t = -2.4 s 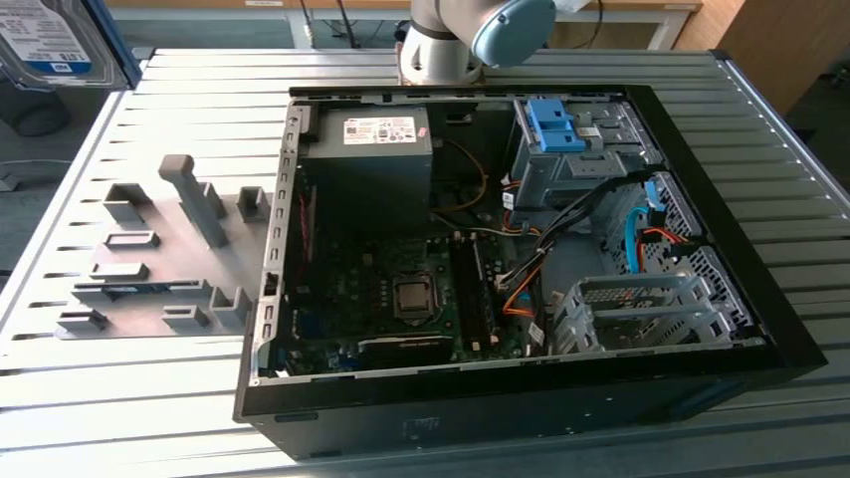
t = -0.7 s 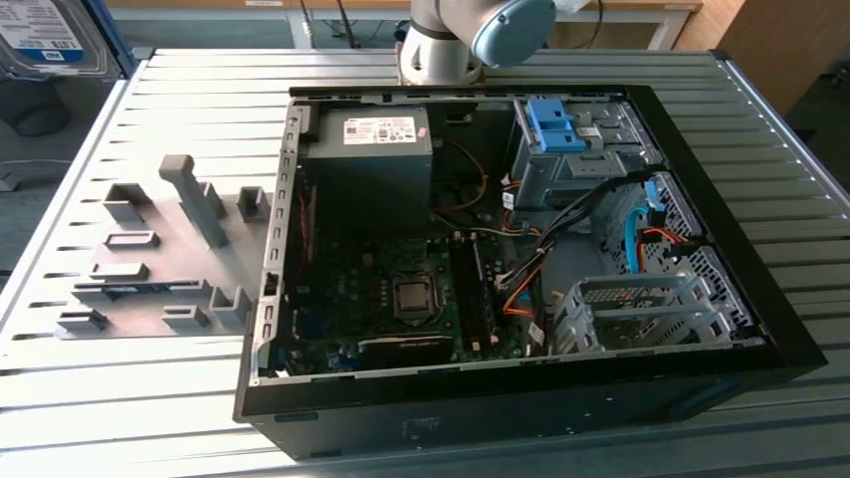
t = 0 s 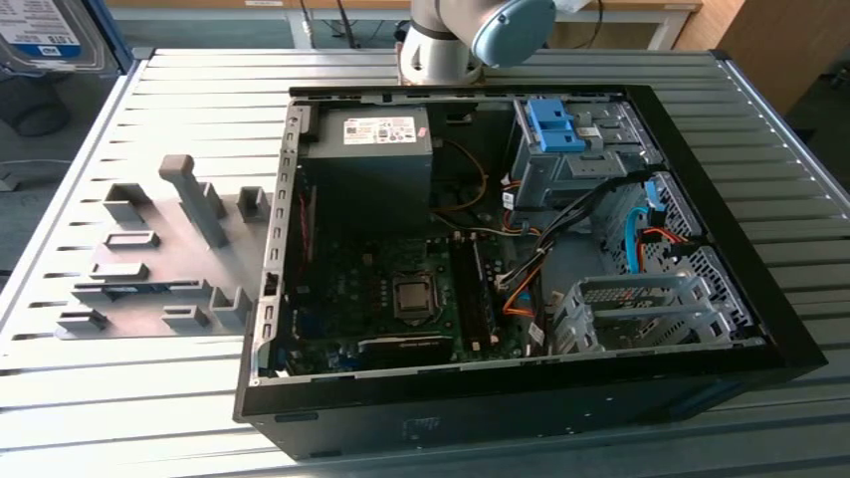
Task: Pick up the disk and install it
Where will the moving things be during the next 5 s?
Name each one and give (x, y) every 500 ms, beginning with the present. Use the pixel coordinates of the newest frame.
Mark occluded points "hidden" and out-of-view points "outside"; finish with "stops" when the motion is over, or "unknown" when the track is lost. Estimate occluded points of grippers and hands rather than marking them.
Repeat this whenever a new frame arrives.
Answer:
hard disk in blue caddy: (53, 32) (52, 31) (52, 30) (52, 28) (52, 26) (52, 24) (51, 22) (50, 20) (50, 18) stops

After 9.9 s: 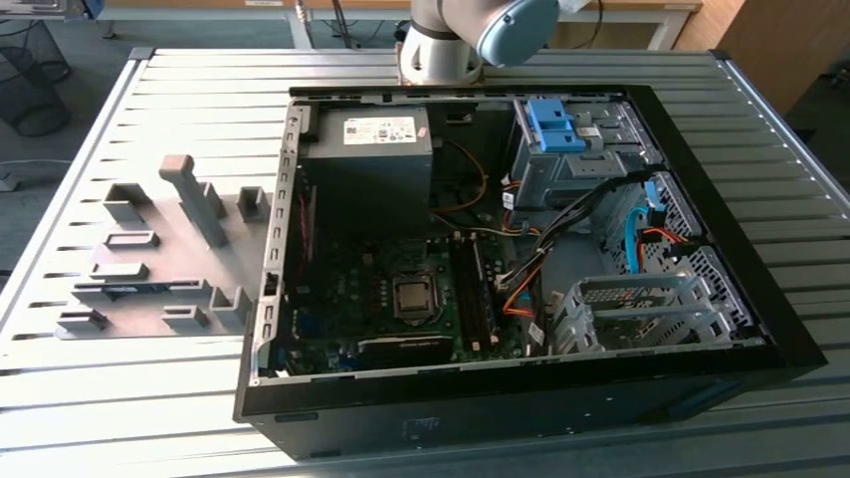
hard disk in blue caddy: (45, 7) (48, 7) (50, 7) (56, 7) (61, 7) (67, 8) (73, 8) (76, 8) stops

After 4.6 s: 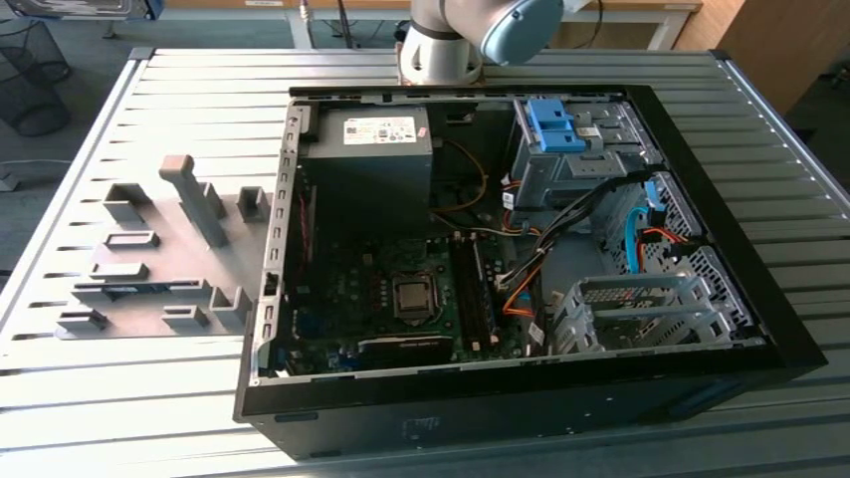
hard disk in blue caddy: (81, 9) (82, 10) (83, 10) (84, 11) (85, 12) (86, 13) (88, 14) (90, 15) (92, 16) (96, 16) (101, 17)

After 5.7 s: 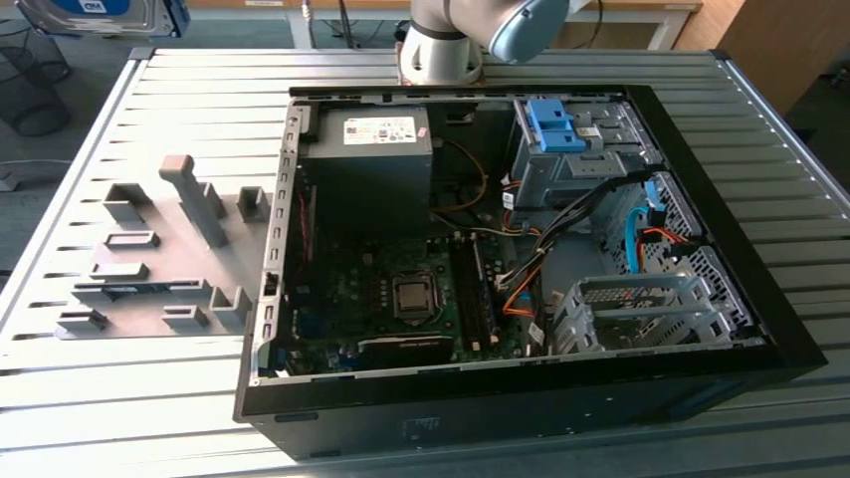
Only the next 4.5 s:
hard disk in blue caddy: (102, 17) (107, 17) (112, 17) (118, 17) (126, 17) (133, 17) (140, 17) (147, 17) (155, 17) (161, 17)

